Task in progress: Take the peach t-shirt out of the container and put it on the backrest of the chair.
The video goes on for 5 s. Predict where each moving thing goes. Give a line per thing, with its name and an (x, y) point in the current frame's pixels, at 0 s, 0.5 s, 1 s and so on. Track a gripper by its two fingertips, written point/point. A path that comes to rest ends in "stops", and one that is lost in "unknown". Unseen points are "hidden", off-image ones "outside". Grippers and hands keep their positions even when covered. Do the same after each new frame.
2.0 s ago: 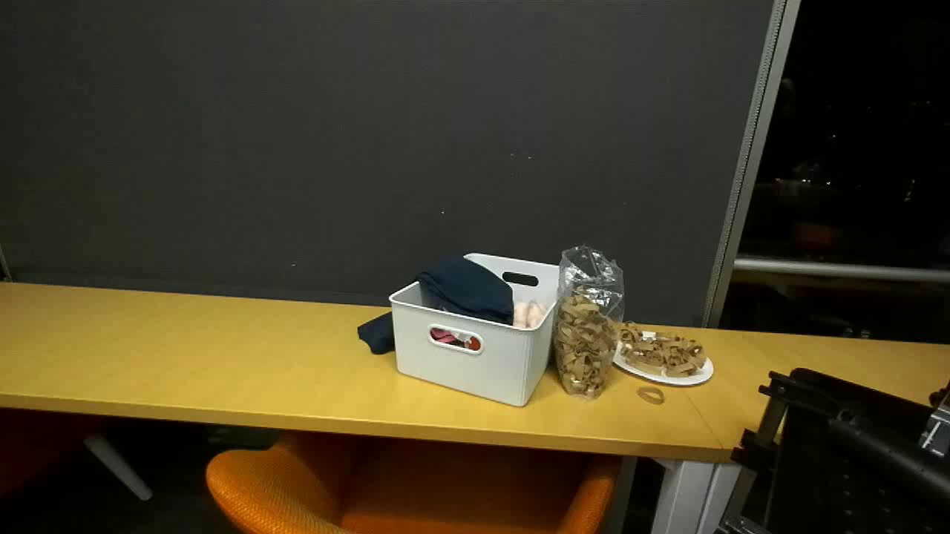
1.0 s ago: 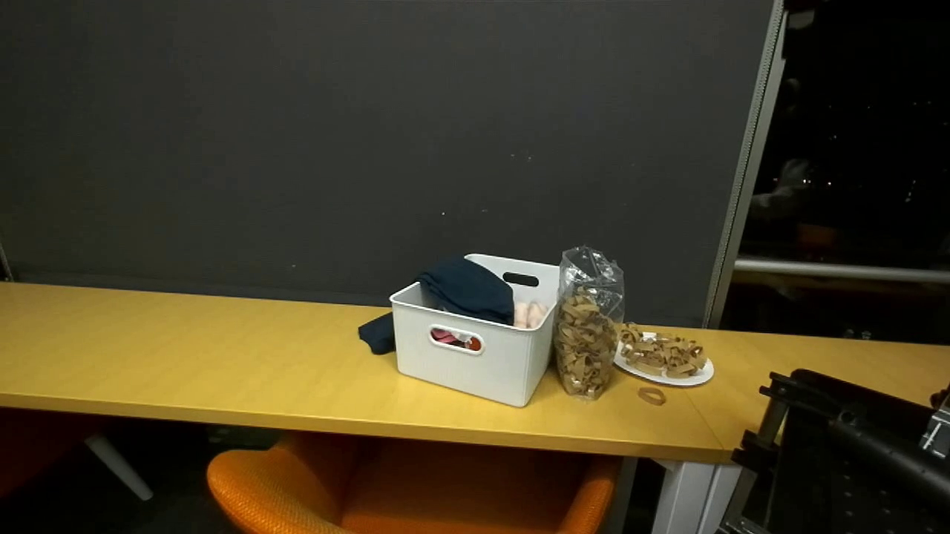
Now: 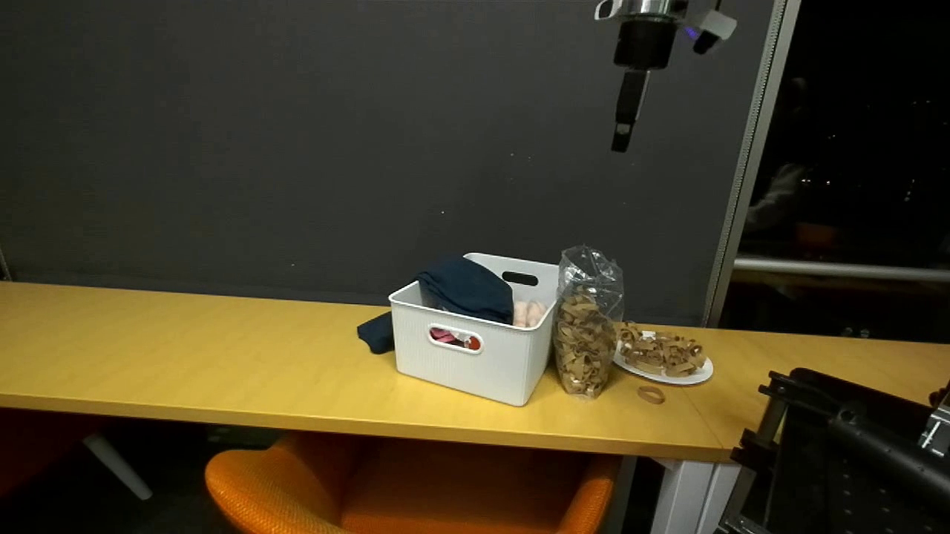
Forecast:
gripper: (623, 146)/(620, 151) (595, 202)/(596, 212) (586, 217)/(586, 231) (570, 229)/(574, 248) (533, 243)/(540, 264) (529, 273)/(536, 297) (528, 286)/(536, 311) (529, 294)/(533, 309) (526, 301)/(526, 302) (514, 286)/(514, 287) (499, 263)/(499, 264)

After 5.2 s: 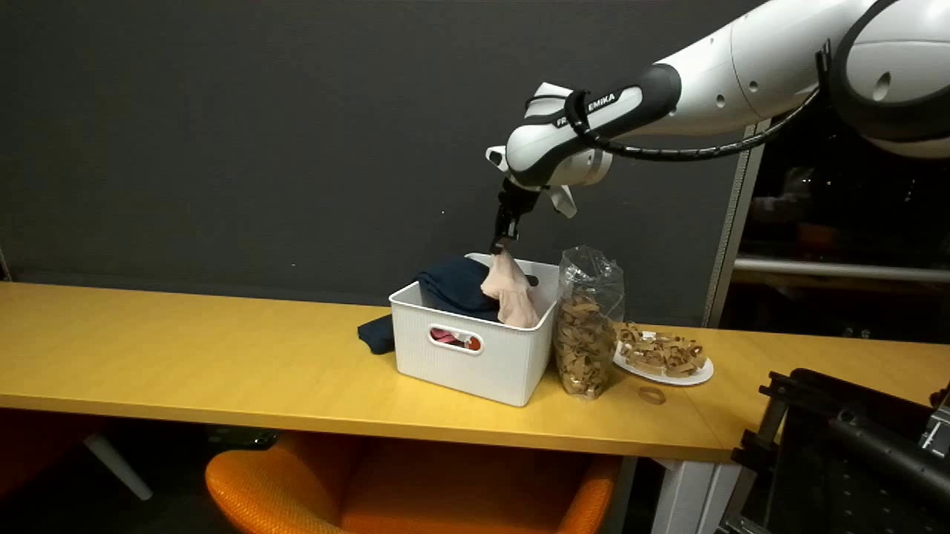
peach t-shirt: (508, 306) (503, 283) (493, 251) (461, 217) (411, 212) (387, 306) (400, 418) (465, 491) (471, 494) (458, 504) (452, 525)
gripper: (495, 251)/(495, 252) (501, 209)/(501, 210) (484, 166)/(483, 166) (457, 96)/(457, 96) (404, 79)/(404, 79) (360, 172)/(359, 173) (405, 276)/(403, 278) (485, 405)/(484, 407) (477, 366)/(476, 368) (440, 418)/(439, 420) (431, 470)/(430, 472)

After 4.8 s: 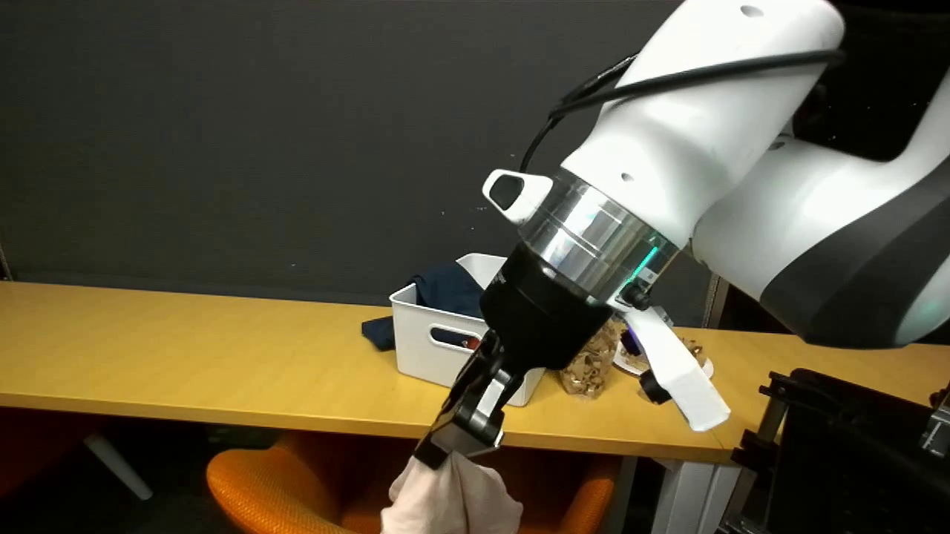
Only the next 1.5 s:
gripper: (424, 452)/(423, 454) (443, 487)/(442, 490) (432, 471)/(427, 504) (457, 415)/(444, 473)

